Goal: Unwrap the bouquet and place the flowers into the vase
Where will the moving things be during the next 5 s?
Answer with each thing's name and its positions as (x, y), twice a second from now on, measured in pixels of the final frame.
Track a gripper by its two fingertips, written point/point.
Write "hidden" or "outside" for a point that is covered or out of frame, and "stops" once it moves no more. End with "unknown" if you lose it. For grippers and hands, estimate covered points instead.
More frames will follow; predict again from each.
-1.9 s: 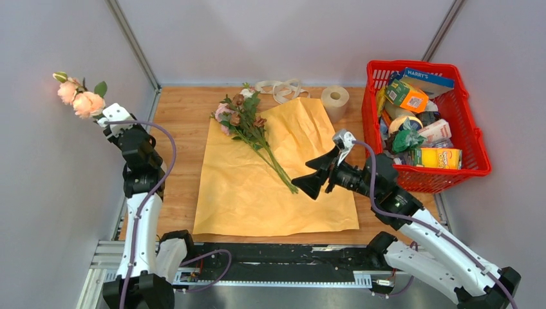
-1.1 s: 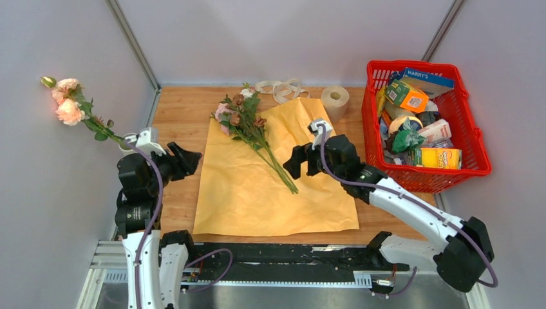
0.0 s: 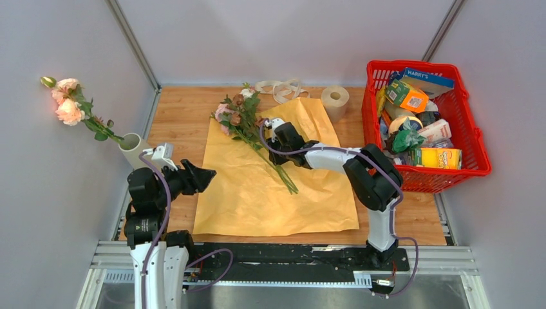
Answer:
brown rose stem: (253, 135) (252, 122) (248, 120) (224, 121) (186, 106) (146, 89) (94, 70) (90, 75) (101, 89) (105, 95) (108, 102)
robot's left gripper: (203, 172)/(215, 171) (202, 171)/(213, 169) (206, 159)/(215, 155) (230, 151)/(237, 151) (237, 150)/(237, 150) (170, 113)/(170, 113) (105, 102)/(105, 102) (100, 107)/(100, 107) (121, 124)/(121, 124) (123, 146)/(135, 136) (134, 139)/(148, 130)
robot's right gripper: (271, 158)/(274, 157) (270, 147)/(270, 146) (266, 148)/(266, 148) (245, 158)/(245, 158) (240, 170)/(242, 168) (261, 182)/(274, 167) (272, 179)/(287, 163) (274, 181)/(289, 165) (273, 181)/(289, 165) (277, 177)/(296, 164) (278, 174)/(299, 164)

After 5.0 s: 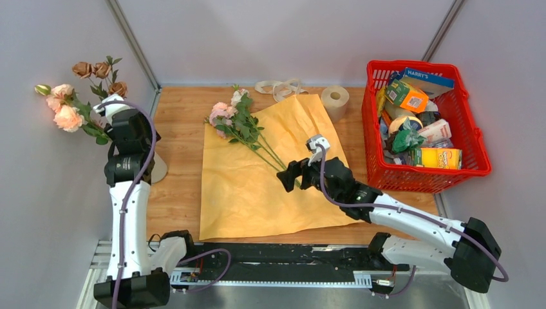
pink rose stem: (241, 138) (241, 138) (241, 138) (241, 138) (241, 138) (241, 138) (241, 138) (241, 138) (227, 124) (212, 110) (198, 95)
robot's left gripper: (132, 139)/(146, 130) (188, 152)/(200, 147) (220, 160)/(228, 154) (245, 149)/(251, 142) (249, 153)/(253, 147) (251, 154)/(256, 148) (254, 154)/(258, 148) (254, 156)/(258, 151) (256, 154)/(256, 154) (249, 147)/(249, 147) (217, 124)/(217, 124)
robot's right gripper: (278, 174)/(299, 164) (282, 169)/(300, 160) (285, 170)/(303, 162) (295, 170)/(315, 161) (306, 172)/(325, 163) stops

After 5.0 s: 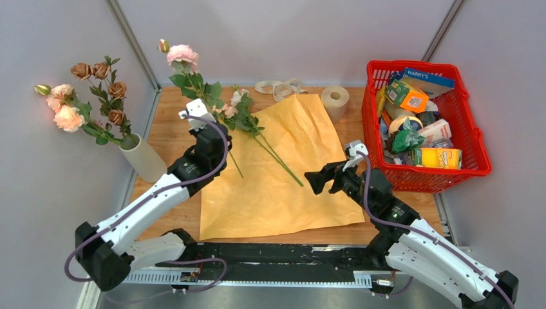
pink rose stem: (197, 95) (122, 75) (75, 62) (86, 67) (104, 106) (115, 112) stops
robot's left gripper: (215, 122)/(215, 122) (133, 98)/(133, 98) (100, 97)/(100, 97) (103, 103)/(103, 103) (118, 136)/(126, 131) (125, 149)/(141, 138) (179, 161)/(193, 157) (204, 165)/(213, 163) stops
robot's right gripper: (305, 174)/(326, 165) (303, 174)/(324, 166) (303, 175)/(324, 167) (302, 176)/(323, 168) (300, 178)/(321, 170) (296, 179)/(316, 170) (284, 167)/(304, 159) (275, 151)/(283, 148) (280, 156)/(284, 155) (282, 156)/(282, 156) (278, 144)/(278, 144)

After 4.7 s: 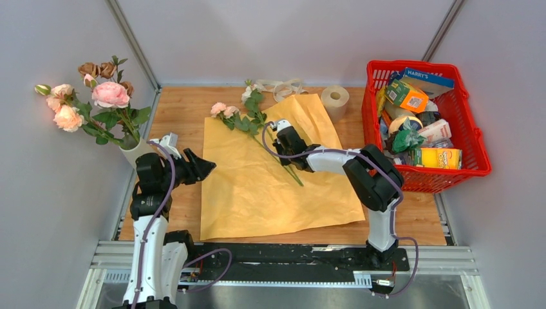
white rose stem: (266, 124) (247, 131) (229, 138) (196, 137) (147, 125) (97, 114) (70, 105) (73, 97) (77, 90) (75, 99) (69, 118)
robot's left gripper: (205, 166)/(215, 164) (210, 164)/(218, 161) (221, 162)/(226, 159) (223, 158)/(225, 157) (216, 156)/(216, 156) (159, 132)/(159, 132) (111, 122)/(111, 122) (85, 109)/(85, 109) (99, 109)/(99, 109) (104, 136)/(115, 127) (114, 154)/(129, 141)
robot's right gripper: (282, 155)/(283, 155) (276, 148)/(276, 148) (258, 178)/(259, 178) (247, 192)/(247, 192) (241, 203)/(256, 191) (244, 202)/(260, 190) (247, 199)/(263, 187) (253, 194)/(270, 180) (256, 191)/(273, 178) stops

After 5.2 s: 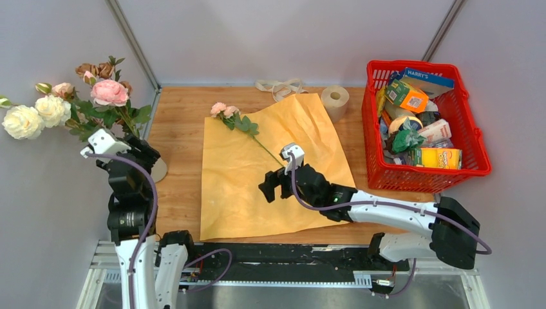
robot's left gripper: (128, 152)/(143, 140) (195, 167)/(207, 161) (207, 168)/(217, 165) (205, 168)/(216, 165) (205, 167)/(216, 165) (208, 168)/(218, 165) (222, 168)/(230, 162) (240, 154)/(246, 151) (247, 155)/(252, 151) (244, 159)/(250, 155) (244, 159)/(250, 156)
robot's right gripper: (260, 185)/(281, 173) (272, 158)/(289, 151) (269, 155)/(279, 151) (269, 157)/(275, 154) (272, 154)/(272, 154) (268, 150)/(268, 150) (263, 161)/(263, 161) (263, 166)/(263, 166) (260, 176)/(260, 176) stops

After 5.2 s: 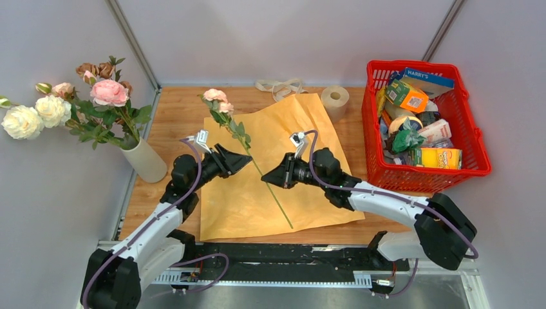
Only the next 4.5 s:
peach rose stem with two blooms: (241, 143) (221, 137) (144, 110) (80, 114) (103, 101) (106, 87) (103, 81) (117, 113) (122, 128) (121, 132)
robot's left gripper: (245, 159)/(251, 157) (246, 153)/(246, 153) (188, 132)/(188, 132) (121, 127)/(121, 127) (113, 118)/(113, 118) (110, 103)/(110, 103) (109, 97)/(109, 97) (116, 124)/(123, 120) (120, 152)/(136, 143) (166, 166)/(183, 158)
robot's right gripper: (262, 178)/(262, 178) (255, 186)/(263, 183) (255, 186)/(269, 181) (265, 178)/(282, 171) (269, 178)/(286, 171) (275, 176)/(292, 168) (277, 173)/(295, 166) (279, 172)/(296, 165) (280, 174)/(298, 166) (283, 174)/(302, 166)

